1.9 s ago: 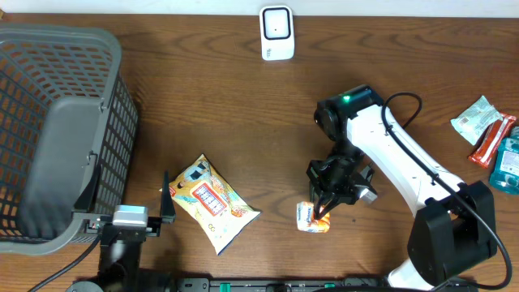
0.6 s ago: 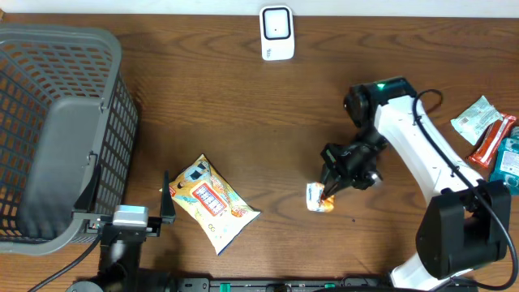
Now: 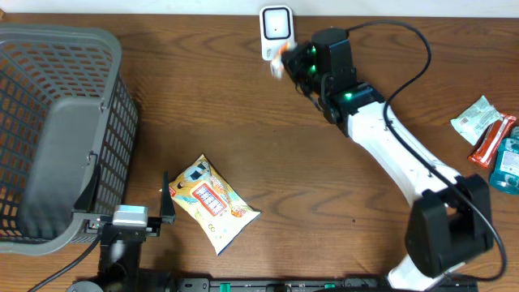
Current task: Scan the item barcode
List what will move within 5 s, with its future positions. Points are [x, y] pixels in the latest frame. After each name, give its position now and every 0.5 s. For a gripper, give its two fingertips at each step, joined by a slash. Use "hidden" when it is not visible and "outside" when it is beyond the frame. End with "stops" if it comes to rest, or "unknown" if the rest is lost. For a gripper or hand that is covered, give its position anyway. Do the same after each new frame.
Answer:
small orange and white packet: [280, 60] [276, 26] [271, 12] hidden hidden [457, 109] stops
yellow snack bag: [211, 204] [211, 204] [211, 204] [211, 204] [211, 204] [211, 204] [211, 204] [211, 204] [221, 193] [251, 160] [268, 148]
robot's right gripper: [286, 51]/[286, 51] [280, 19]/[280, 19] [274, 8]/[274, 8] [354, 25]/[354, 25] [483, 102]/[484, 103] [447, 65]/[473, 95] [278, 115]/[310, 117] [187, 207]/[208, 175] [212, 200]/[212, 200] [257, 145]/[257, 145] [262, 147]/[262, 147]

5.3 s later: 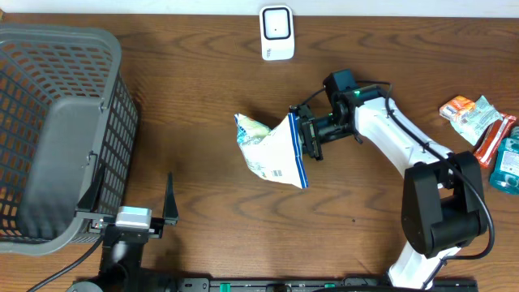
yellow snack bag: [272, 151] [269, 136] [268, 93] [268, 25] [278, 17] [350, 34] [465, 81] stops
robot's left gripper: [107, 163]/[168, 171] [107, 163]/[168, 171] [107, 163]/[168, 171] [107, 163]/[168, 171] [107, 163]/[168, 171] [107, 163]/[168, 171] [110, 163]/[170, 172] [111, 164]/[170, 173] [108, 163]/[168, 171] [117, 167]/[174, 177] [135, 190]/[182, 205]
robot's right gripper: [268, 146]/[268, 146] [267, 143]/[267, 143] [264, 85]/[264, 85] outside outside outside [476, 63]/[479, 64] outside/[514, 15] outside [393, 79]/[449, 79] [391, 94]/[446, 96]

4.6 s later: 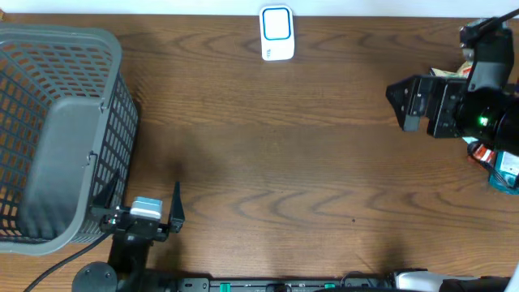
robot's left gripper: [121, 169]/[176, 181] [140, 210]/[183, 227] [140, 210]/[183, 227] [140, 210]/[183, 227] [140, 210]/[183, 227] [140, 210]/[183, 227] [140, 210]/[183, 227] [140, 210]/[183, 227] [140, 210]/[183, 227] [156, 171]/[200, 189] [141, 165]/[184, 167]
robot's right gripper: [391, 93]/[446, 95] [391, 94]/[446, 96] [461, 164]/outside [488, 235]/outside [439, 185]/[502, 182] [397, 155]/[443, 154] [379, 164]/[421, 167] stops

